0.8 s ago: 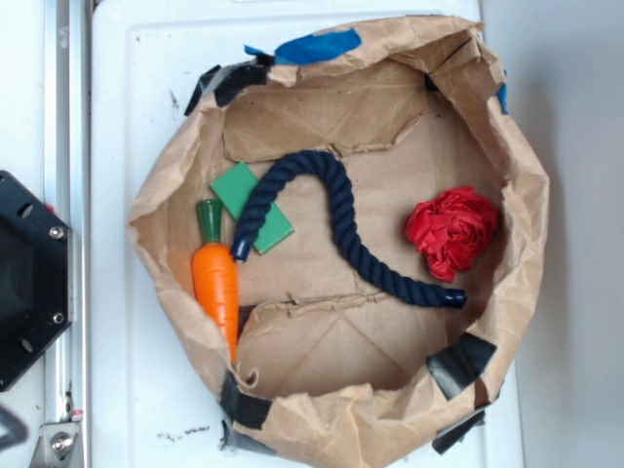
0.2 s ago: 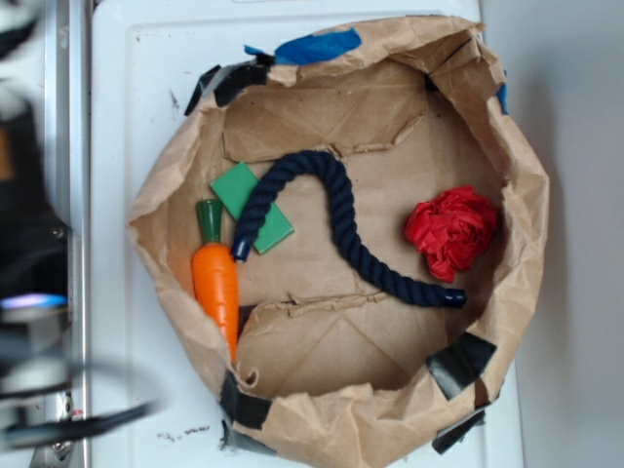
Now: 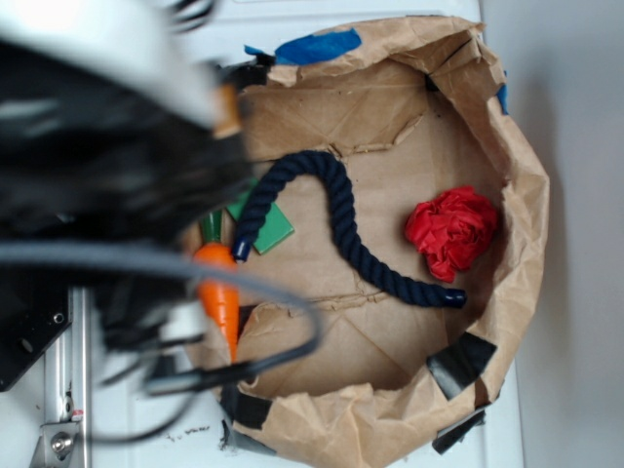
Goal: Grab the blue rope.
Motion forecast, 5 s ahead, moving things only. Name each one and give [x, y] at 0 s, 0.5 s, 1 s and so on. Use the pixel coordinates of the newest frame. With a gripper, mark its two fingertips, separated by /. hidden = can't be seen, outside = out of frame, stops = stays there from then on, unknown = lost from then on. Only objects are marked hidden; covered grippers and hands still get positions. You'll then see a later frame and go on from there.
robot's right gripper: [157, 171]/[165, 324] [362, 184]/[332, 310] [388, 284]/[333, 395] [388, 284]/[333, 394] [387, 279]/[334, 370] [329, 304]/[272, 387] [327, 282]/[274, 364] [367, 233]/[322, 317] [393, 228]/[348, 307] [410, 254]/[363, 326] [401, 263]/[356, 328]

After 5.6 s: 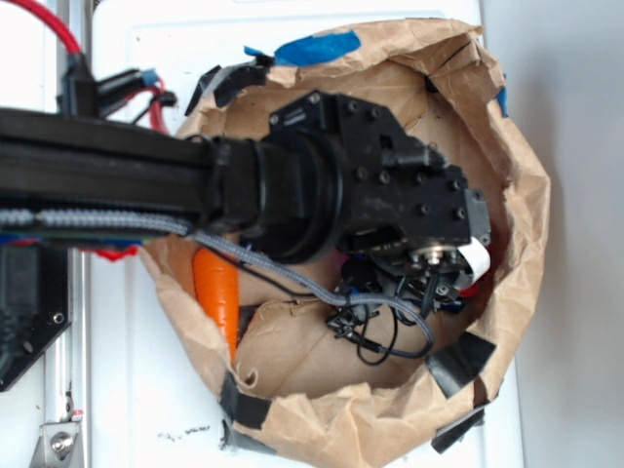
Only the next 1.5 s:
dark blue rope: [342, 228] [341, 227] [328, 216] [305, 195]
robot's right gripper: [397, 271]/[370, 309] [393, 273]/[373, 301] [371, 271]/[353, 302] [329, 239]/[320, 280]

